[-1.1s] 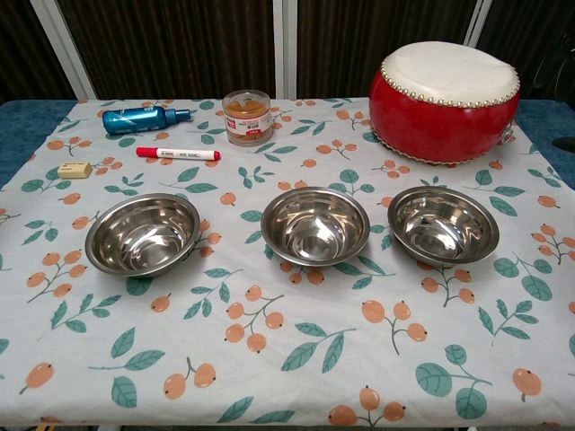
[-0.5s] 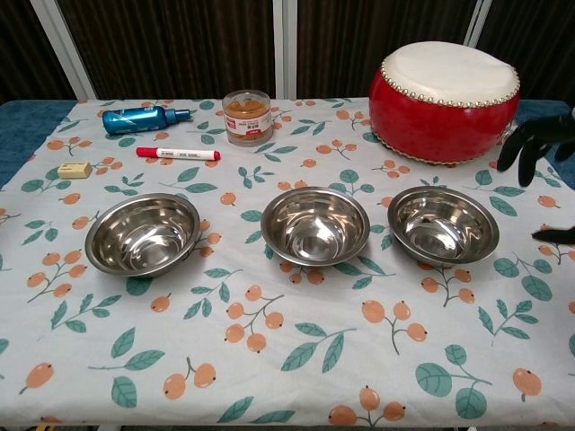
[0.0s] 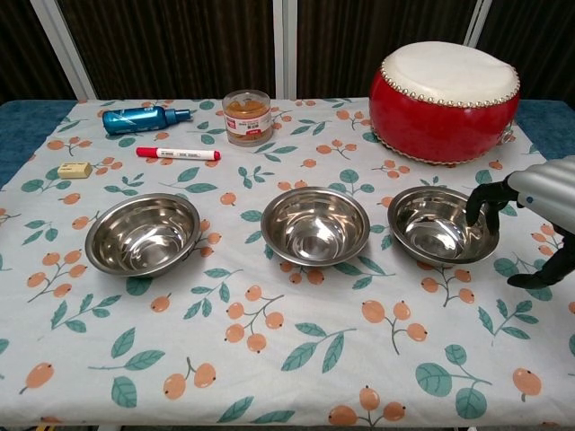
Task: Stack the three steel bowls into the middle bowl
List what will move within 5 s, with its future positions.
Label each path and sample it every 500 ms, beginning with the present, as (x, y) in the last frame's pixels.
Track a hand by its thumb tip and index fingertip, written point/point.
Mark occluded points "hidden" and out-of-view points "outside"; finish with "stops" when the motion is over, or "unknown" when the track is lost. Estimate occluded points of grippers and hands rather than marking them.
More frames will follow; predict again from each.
steel bowl: (443, 225) (443, 225) (446, 220) (432, 191) (338, 181) (304, 208) (310, 220) stops
left robot hand: outside outside outside outside outside outside outside (60, 296)/(137, 217) (92, 293)/(159, 230) (124, 284)/(166, 247) (140, 275)/(151, 258)
right robot hand: (509, 281)/(492, 232) (461, 276)/(448, 237) (442, 263)/(446, 247) (420, 237)/(432, 224) (333, 232)/(343, 218) (307, 235)/(279, 193) (359, 201)/(312, 115) (421, 110)/(437, 25) (475, 58)/(527, 0) (501, 48)/(553, 0) (514, 56)/(567, 0)

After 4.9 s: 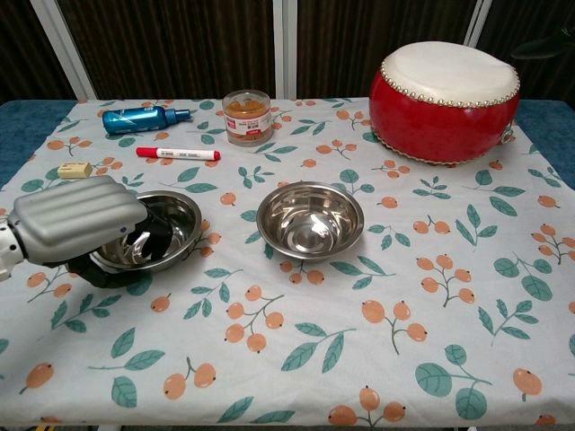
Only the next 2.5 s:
steel bowl: (145, 233) (158, 226) (186, 205) (292, 186) (314, 212) (310, 220)
left robot hand: (139, 276)/(155, 257) (143, 270)/(144, 256) (174, 250)/(171, 237) (280, 234)/(271, 221) (284, 242)/(333, 198) (166, 165)/(210, 109)
right robot hand: (512, 54)/(566, 0) (521, 59)/(571, 0) (528, 41)/(573, 0) outside outside outside

